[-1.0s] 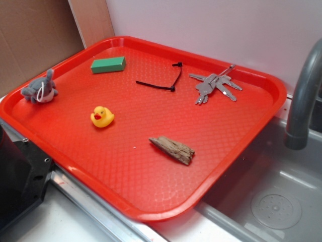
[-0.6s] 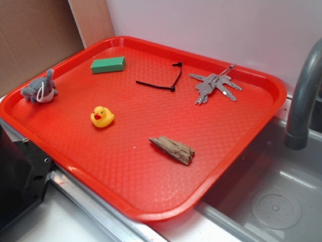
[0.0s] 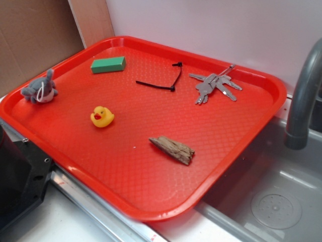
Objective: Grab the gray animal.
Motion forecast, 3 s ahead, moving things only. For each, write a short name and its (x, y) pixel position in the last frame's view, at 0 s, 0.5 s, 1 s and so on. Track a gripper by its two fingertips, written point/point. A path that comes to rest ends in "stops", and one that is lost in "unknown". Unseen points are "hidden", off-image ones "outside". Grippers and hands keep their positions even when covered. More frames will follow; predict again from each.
gray plush animal: (40, 89) (40, 89) (40, 89) (37, 92) (38, 92) (34, 63) (28, 5)
robot's right gripper: outside (82, 6)/(66, 29) (74, 48)/(51, 65) (53, 83)/(35, 101) (48, 91)/(37, 104) (45, 70)/(45, 84) outside/(52, 6)

